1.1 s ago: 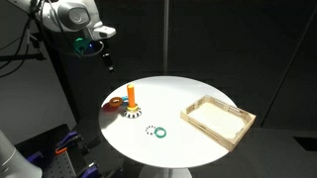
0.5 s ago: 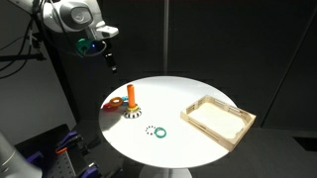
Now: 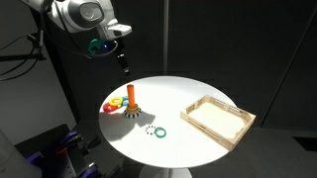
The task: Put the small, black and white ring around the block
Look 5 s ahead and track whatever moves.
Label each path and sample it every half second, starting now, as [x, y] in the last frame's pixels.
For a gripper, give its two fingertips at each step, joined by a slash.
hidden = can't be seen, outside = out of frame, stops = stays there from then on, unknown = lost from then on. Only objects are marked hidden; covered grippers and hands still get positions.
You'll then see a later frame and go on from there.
gripper: [129, 76]/[125, 70] [136, 87]/[134, 80] [136, 89]/[135, 81] [141, 102]/[141, 94] [144, 116]/[145, 106] [146, 123]/[147, 112] [147, 132]/[148, 121] [146, 138]/[148, 126] [147, 135]/[149, 124] stops

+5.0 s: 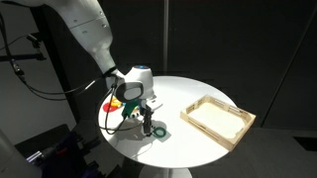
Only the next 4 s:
small black and white ring: [151, 130] [153, 127] [155, 115] [149, 96] [139, 84] [134, 83] [131, 86] stops
gripper: [149, 136]/[150, 126] [151, 134]/[152, 126] [153, 120]/[154, 113] [148, 98]/[149, 92] [137, 87]/[136, 82] [132, 85]/[131, 80] [130, 89]/[129, 84] [129, 89]/[129, 84] [128, 90]/[127, 85]

